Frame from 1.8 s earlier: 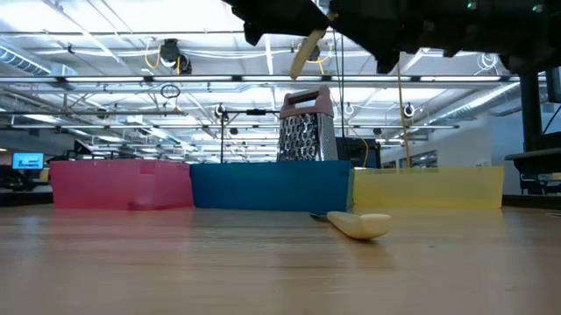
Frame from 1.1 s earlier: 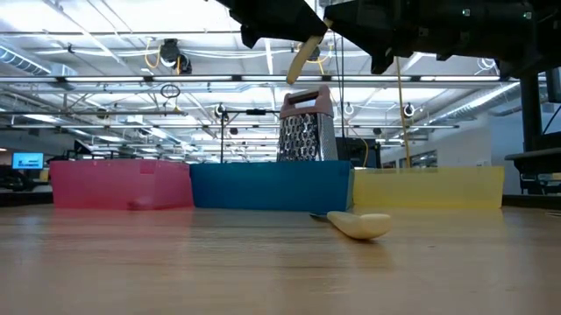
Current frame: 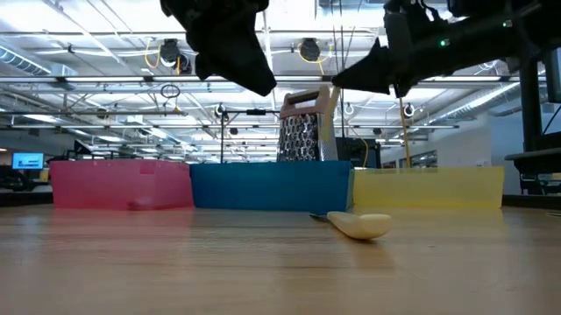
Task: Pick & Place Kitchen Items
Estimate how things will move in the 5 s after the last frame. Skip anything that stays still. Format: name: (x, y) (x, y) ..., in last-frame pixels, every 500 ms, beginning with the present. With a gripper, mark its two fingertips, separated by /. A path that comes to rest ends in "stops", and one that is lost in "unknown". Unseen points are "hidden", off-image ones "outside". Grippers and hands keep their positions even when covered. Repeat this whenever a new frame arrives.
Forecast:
cream-handled knife: (337, 84) (373, 111) (401, 138) (429, 168) hidden hidden hidden hidden hidden hidden hidden
robot's right gripper: (336, 81)/(337, 82) (371, 116)/(373, 115) (405, 145)/(406, 144) (433, 172)/(435, 171) (436, 180)/(438, 180) (442, 195)/(443, 194) (439, 194)/(443, 193) (413, 164)/(419, 164) (394, 113)/(396, 121) (390, 51)/(391, 60) (392, 76)/(396, 85)

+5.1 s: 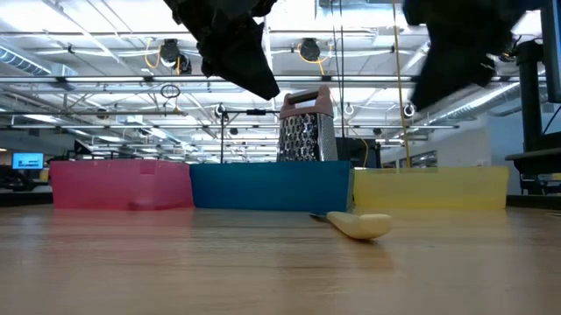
cream-handled knife: (558, 215) (558, 215) (558, 215) (556, 215) (548, 217) (521, 193) (473, 157) (417, 126) (411, 124) (421, 161) (419, 179)
robot's left gripper: (273, 96)/(278, 93) (274, 95)/(277, 94) (264, 112)/(267, 112) (234, 159)/(236, 160) (231, 157)/(233, 158) (231, 157)/(234, 158) (232, 157)/(235, 156) (223, 155)/(228, 152) (204, 143)/(212, 136) (196, 131)/(204, 122) (196, 131)/(204, 121)
robot's right gripper: (415, 100)/(419, 108) outside outside outside outside outside (492, 165)/(494, 166) (435, 139)/(436, 138) (430, 136)/(432, 133) (440, 166)/(443, 165) (447, 184)/(450, 183)

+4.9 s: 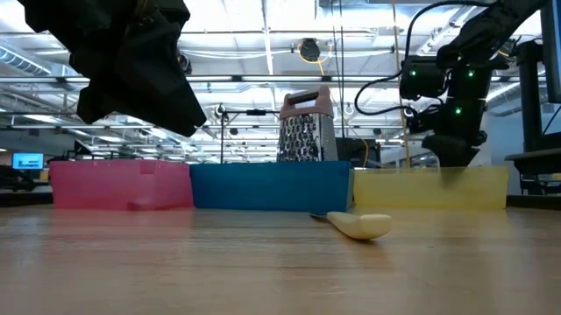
robot's left gripper: (196, 131)/(204, 121) (196, 131)/(204, 122) (202, 132)/(209, 124) (202, 132)/(210, 124) (199, 135)/(208, 124) (168, 147)/(181, 133) (85, 46)/(103, 32) outside outside outside outside
robot's right gripper: (446, 181)/(449, 180) (457, 198)/(459, 196) (455, 199)/(460, 196) (439, 180)/(443, 179) (370, 113)/(373, 115) (371, 100)/(371, 101) (384, 86)/(384, 87) (384, 92)/(384, 93) stops

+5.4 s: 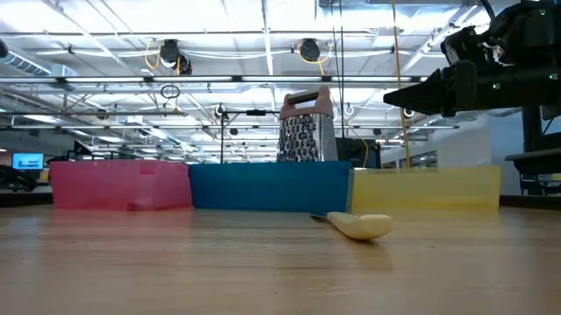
robot's left gripper: outside outside outside outside outside outside outside/(22, 213) outside/(49, 216) outside/(22, 245) outside/(21, 243) (42, 227)/(45, 227)
robot's right gripper: (385, 95)/(384, 97) (385, 105)/(385, 106) (386, 106)/(385, 108) (386, 106)/(385, 108) (386, 106)/(385, 108) (386, 106)/(385, 108) (386, 107)/(385, 108) (387, 114)/(386, 115) (388, 119)/(387, 121) stops

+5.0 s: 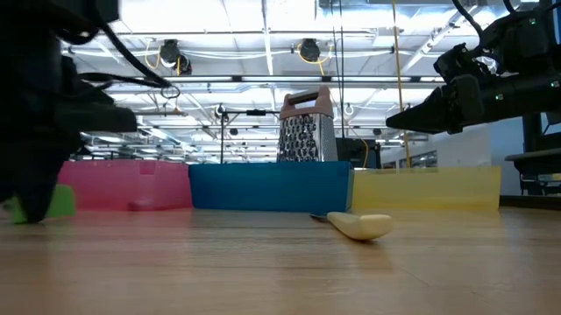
cream-handled knife: (353, 224) (353, 224) (353, 224) (353, 224) (353, 224) (353, 224) (353, 224) (353, 224) (353, 224) (353, 224) (330, 223)
green-handled whisk: (18, 209) (167, 139) hidden hidden hidden hidden hidden hidden hidden hidden hidden
robot's left gripper: (42, 227)/(45, 227) (207, 137)/(210, 137) (304, 97)/(306, 96) (298, 130)/(299, 131) (289, 185)/(291, 188) (292, 181)/(295, 185) (309, 121)/(316, 121) (329, 93)/(340, 83) (331, 143)/(348, 128) (328, 209)/(350, 195) (310, 229)/(331, 220)
robot's right gripper: (388, 119)/(387, 121) (388, 118)/(387, 120) (388, 118)/(387, 119) (388, 118)/(387, 120) (388, 121)/(387, 122) (388, 122)/(388, 123) (388, 122)/(388, 124) (389, 124)/(388, 126) (389, 124)/(388, 126) (392, 134)/(391, 136) (398, 147)/(397, 149)

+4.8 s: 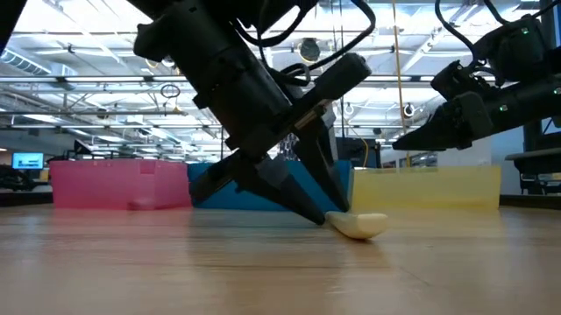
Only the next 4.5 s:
cream-handled knife: (352, 224) (299, 220) (262, 220) (255, 221) (257, 221) (259, 221) (267, 214) (306, 173) (382, 89) (390, 75)
robot's left gripper: (323, 220)/(345, 208) (285, 242)/(300, 239) (252, 256)/(262, 258) (218, 267)/(224, 271) (235, 260)/(243, 264) (230, 253)/(241, 260) (263, 238)/(266, 239) (321, 172)/(325, 172) (390, 82)/(394, 79) (403, 37)/(408, 33)
robot's right gripper: (395, 143)/(394, 144) (402, 147)/(400, 148) (424, 157)/(419, 158) (450, 153)/(440, 156) (453, 151)/(443, 154) (453, 151)/(443, 154) (452, 149)/(442, 152) (443, 125)/(434, 130) (437, 120)/(428, 125) (419, 91)/(412, 100)

